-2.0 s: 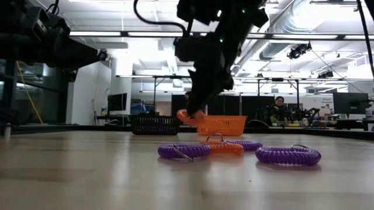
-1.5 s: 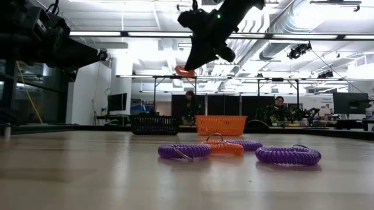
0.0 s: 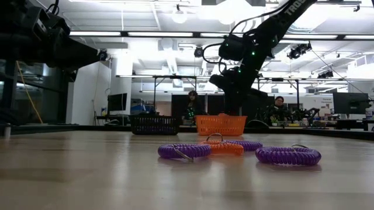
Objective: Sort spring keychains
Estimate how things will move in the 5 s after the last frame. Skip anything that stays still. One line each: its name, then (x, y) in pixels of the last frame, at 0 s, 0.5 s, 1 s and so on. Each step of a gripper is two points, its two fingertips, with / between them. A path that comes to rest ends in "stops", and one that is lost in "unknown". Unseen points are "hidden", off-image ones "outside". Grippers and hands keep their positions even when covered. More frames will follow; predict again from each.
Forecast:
orange spring keychain: (223, 119) (225, 122) (226, 125) stops
purple spring keychain: (240, 145) (240, 145) (240, 145) (240, 145) (240, 145) (240, 145) (240, 145) (239, 145) (225, 130) (177, 78) (158, 47)
robot's right gripper: (225, 114)/(228, 115) (218, 110)/(223, 112) (200, 89)/(203, 94) (214, 88)/(211, 94) (235, 95)/(229, 98) (249, 129)/(242, 129) (246, 149)/(239, 148) (240, 153)/(239, 152) (233, 140)/(232, 140) (177, 79)/(177, 79) (158, 44)/(158, 44)

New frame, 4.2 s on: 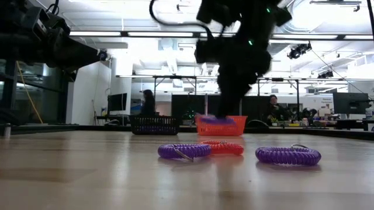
purple spring keychain: (217, 120) (162, 60) (156, 49) (154, 78) (153, 108) (153, 116) (153, 124) (153, 129) stops
robot's right gripper: (217, 120)/(217, 120) (161, 57)/(162, 57) (158, 48)/(158, 49) (147, 80)/(148, 80) (158, 106)/(159, 107) (157, 106)/(163, 108) (150, 70)/(154, 76) (182, 61)/(181, 70) (209, 59)/(202, 68) (228, 70)/(220, 76) (252, 132)/(241, 133)

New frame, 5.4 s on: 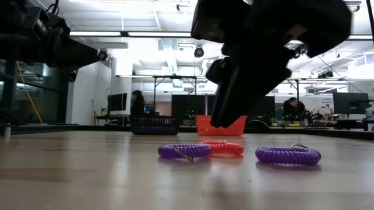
orange spring keychain: (220, 148) (220, 148) (219, 147) (219, 145) (221, 128) (203, 82) (212, 89) (214, 109) (216, 129) stops
robot's right gripper: (223, 122)/(215, 123) (221, 122)/(213, 123) (226, 155)/(218, 153) (232, 168)/(230, 167) (223, 121)/(223, 121) (200, 77)/(200, 77) (208, 88)/(209, 88) (211, 89)/(213, 90) (204, 85)/(208, 88) (190, 63)/(191, 70) (199, 39)/(194, 51)

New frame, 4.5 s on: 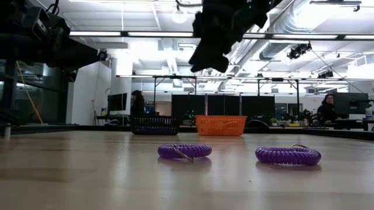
purple spring keychain: (185, 151) (185, 151) (185, 151) (185, 151) (185, 152) (186, 152) (182, 140) (168, 111) (154, 83) (149, 85) (151, 107)
robot's right gripper: (190, 63)/(191, 70) (199, 39)/(194, 51) (209, 57)/(198, 72) (215, 114)/(200, 118) (206, 126)/(189, 125) (224, 176)/(204, 172) (209, 168)/(208, 167) (157, 91)/(157, 91) (131, 56)/(132, 57) (154, 74)/(155, 75) (153, 91)/(156, 93)

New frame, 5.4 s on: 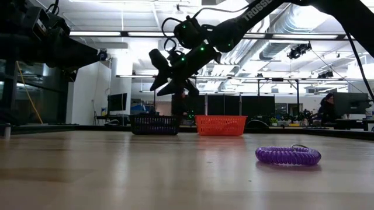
purple spring keychain: (288, 156) (288, 156) (288, 156) (288, 156) (288, 156) (288, 156) (284, 156) (278, 155) (254, 155) (163, 113) (119, 73)
robot's right gripper: (150, 90)/(156, 94) (150, 67)/(153, 74) (219, 45)/(219, 55) (257, 51)/(248, 57) (274, 101)/(260, 105) (283, 136)/(267, 136) (278, 168)/(263, 165) (270, 172)/(267, 171) (252, 168)/(250, 168) (147, 107)/(147, 108) (112, 56)/(113, 56)

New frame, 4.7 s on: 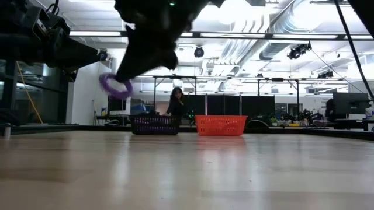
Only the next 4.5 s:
purple spring keychain: (116, 86) (122, 65) (141, 79) (161, 93) (164, 107) (163, 122) stops
robot's right gripper: (119, 78)/(120, 78) (124, 60)/(125, 60) (153, 78)/(154, 79) (168, 90)/(169, 90) (165, 107)/(166, 107) (162, 107)/(168, 109) (172, 99)/(177, 102) (184, 90)/(184, 92) (236, 87)/(236, 87) (280, 61)/(280, 61)

